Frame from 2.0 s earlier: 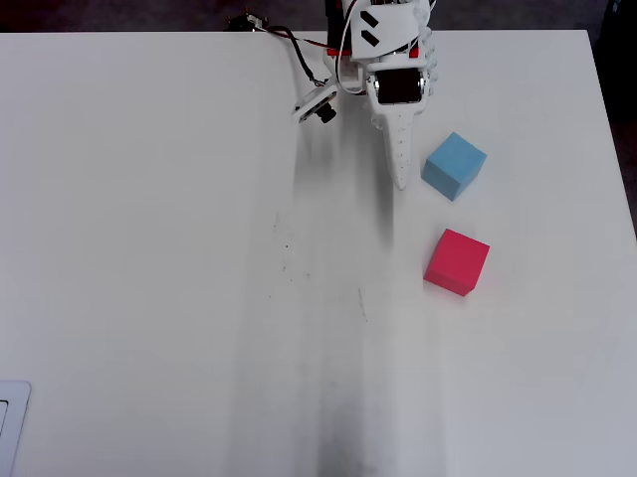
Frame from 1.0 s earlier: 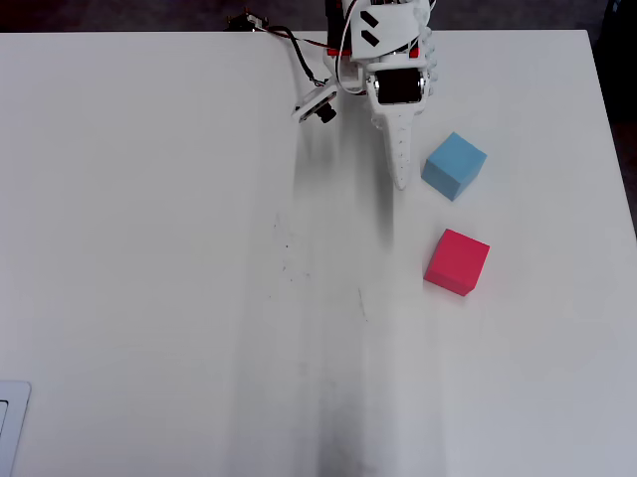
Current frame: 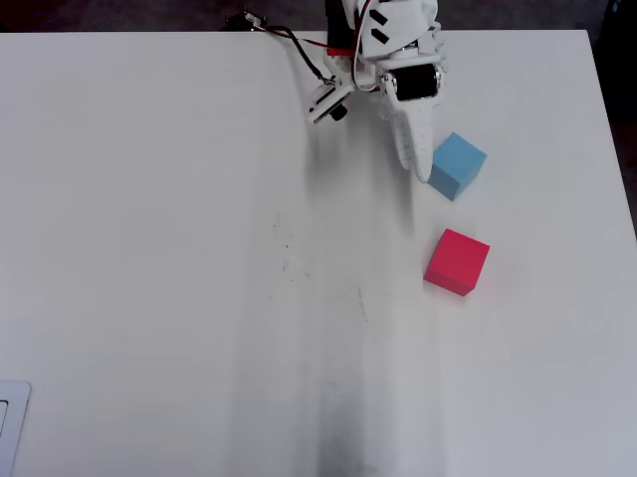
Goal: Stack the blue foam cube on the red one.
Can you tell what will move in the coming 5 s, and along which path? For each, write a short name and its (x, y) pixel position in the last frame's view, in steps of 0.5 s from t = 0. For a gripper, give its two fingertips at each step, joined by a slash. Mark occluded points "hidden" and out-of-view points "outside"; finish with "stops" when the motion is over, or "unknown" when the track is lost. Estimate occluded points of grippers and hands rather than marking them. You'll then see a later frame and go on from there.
blue foam cube: (454, 166) (454, 166) (454, 166) (454, 166) (467, 168) (484, 170) (501, 172) (498, 193) (464, 236) (466, 252) (466, 252)
gripper: (414, 169)/(417, 174) (430, 134)/(450, 146) (429, 143)/(455, 160) (432, 157)/(460, 174) (435, 169)/(458, 183) (439, 167)/(452, 175) (471, 170)/(483, 179) (467, 181)/(476, 191) (438, 219)/(443, 231) (443, 237)/(448, 249) (438, 227)/(446, 250)

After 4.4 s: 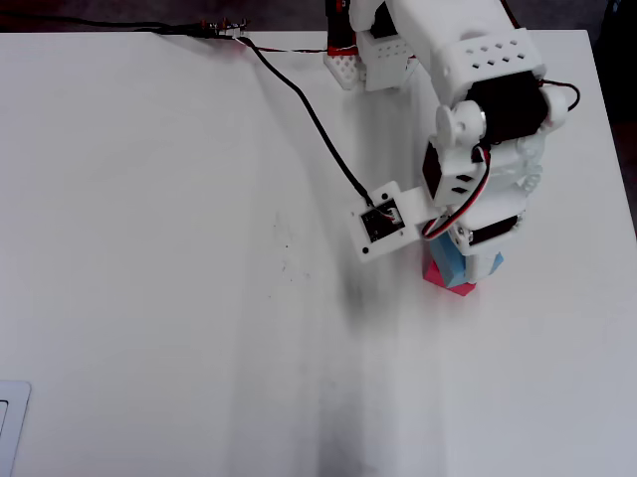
gripper: (444, 238)/(449, 251) (439, 230)/(446, 248) (442, 218)/(454, 251) (444, 184)/(460, 212) (418, 155)/(423, 162) (415, 172)/(416, 173) (424, 175)/(424, 175) (424, 177)/(427, 179) stops

